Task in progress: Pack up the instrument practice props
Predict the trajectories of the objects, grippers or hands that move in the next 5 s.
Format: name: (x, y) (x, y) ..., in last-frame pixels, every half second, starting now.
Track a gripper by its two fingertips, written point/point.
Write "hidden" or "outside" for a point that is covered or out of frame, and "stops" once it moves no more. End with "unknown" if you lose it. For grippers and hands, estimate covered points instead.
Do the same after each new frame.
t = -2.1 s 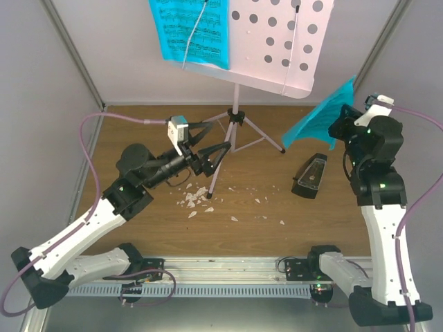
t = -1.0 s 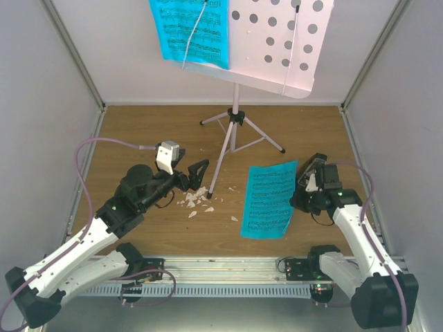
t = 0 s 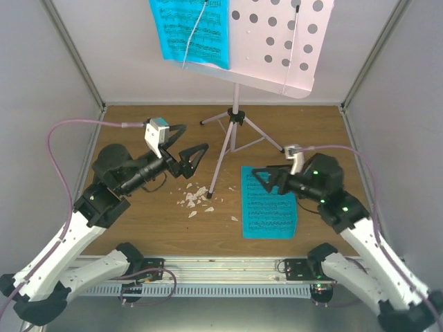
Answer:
robot's left gripper: (185, 126)/(207, 144) (175, 106)/(193, 121) (162, 97)/(182, 111) (159, 102)/(179, 117) (159, 102)/(179, 118) (166, 99)/(185, 112) (165, 67)/(184, 78) (171, 37)/(186, 45) (180, 24)/(192, 31) (191, 25)/(198, 30) (196, 27)/(200, 30)
robot's right gripper: (252, 172)/(266, 169) (187, 155)/(209, 141) (209, 78)/(235, 74) (213, 64)/(234, 63) (209, 62)/(229, 62) (207, 57)/(223, 56) (211, 48)/(221, 47) (210, 37)/(218, 36) (212, 38)/(213, 38) stops

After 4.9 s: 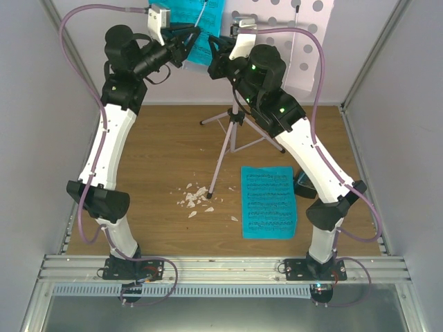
blue sheet of music: (188, 28) (187, 28) (208, 29) (263, 32) (318, 36) (230, 112) (214, 178) (237, 196) (250, 193) (262, 194) (263, 198)
robot's left gripper: (195, 27)/(200, 30) (196, 32)/(196, 33) (195, 32)/(196, 32) (195, 30)/(196, 31) (179, 28)/(202, 44) (137, 106)/(163, 115) (147, 151)/(171, 154) (152, 158)/(175, 158) (149, 156)/(172, 156) stops
robot's right gripper: (212, 38)/(212, 38) (211, 38)/(211, 38) (216, 40)/(217, 40) (299, 30)/(299, 30) (329, 53)/(330, 53) (259, 131)/(259, 131) (241, 196)/(241, 196) (262, 205)/(262, 205) (271, 203)/(271, 203) (279, 203)/(279, 203) (280, 208)/(281, 208)

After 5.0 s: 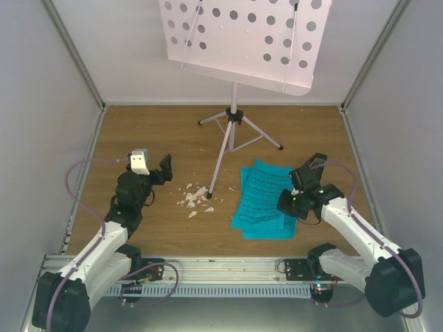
robot's left gripper: (146, 156)/(170, 156) (145, 156)/(169, 156) (185, 161)/(202, 168) (213, 155)/(225, 162) (217, 156)/(227, 162) (212, 174)/(220, 178) (213, 180)/(217, 182) stops
robot's right gripper: (280, 208)/(281, 208) (275, 199)/(298, 210) (272, 157)/(294, 161) (250, 130)/(264, 129) (240, 124)/(250, 121) (235, 120)/(240, 118) (237, 119)/(240, 118) (237, 120)/(239, 118) (238, 124)/(258, 110) (239, 122)/(253, 125) (233, 121)/(237, 134)

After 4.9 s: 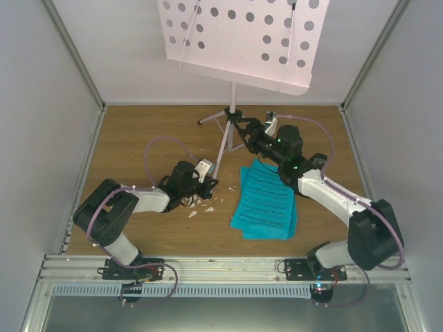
robot's right gripper: (233, 120)/(239, 131) (237, 122)/(240, 134) (236, 115)/(239, 126) (236, 117)/(237, 120) (239, 117)/(240, 119) (241, 117)/(243, 117) (237, 119)/(240, 117) (237, 131)/(253, 122) (235, 133)/(245, 138) (237, 126)/(243, 137) (238, 118)/(242, 128)

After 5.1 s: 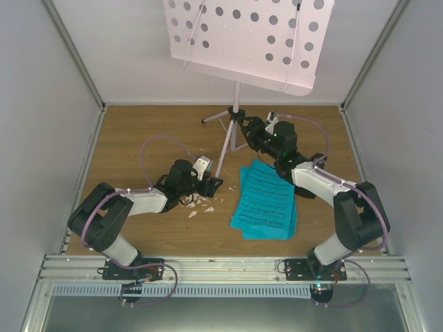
robot's right gripper: (238, 118)/(242, 128) (237, 116)/(241, 125) (238, 117)/(240, 123) (239, 118)/(243, 123) (241, 119)/(247, 121) (247, 116)/(257, 123) (243, 123)/(247, 134) (243, 116)/(245, 124) (243, 117)/(244, 120) (244, 116)/(245, 118) (245, 115)/(252, 117)

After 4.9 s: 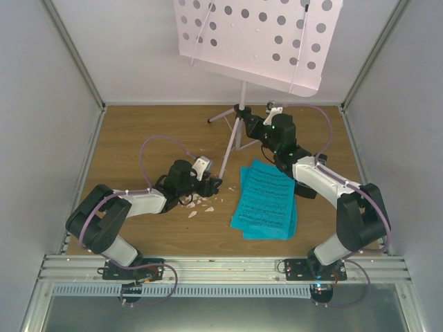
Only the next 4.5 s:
pink tripod music stand: (253, 55) (253, 55) (253, 55) (253, 55) (253, 55) (251, 55) (250, 55) (250, 55) (247, 58) (230, 56)
robot's left gripper: (210, 174)/(222, 182) (207, 172)/(220, 180) (197, 156)/(211, 164) (214, 139)/(224, 146) (224, 137)/(231, 142) (228, 134)/(234, 139) (230, 135)/(235, 139) (234, 137)/(235, 139) (232, 137)/(234, 139) (228, 135)/(230, 136)
robot's right gripper: (245, 116)/(249, 117) (261, 116)/(275, 114) (261, 107)/(270, 101) (252, 89)/(256, 81) (244, 84)/(245, 78) (240, 83)/(241, 79) (239, 85)/(240, 79) (238, 84)/(239, 80) (236, 87)/(237, 83) (225, 93)/(226, 89)

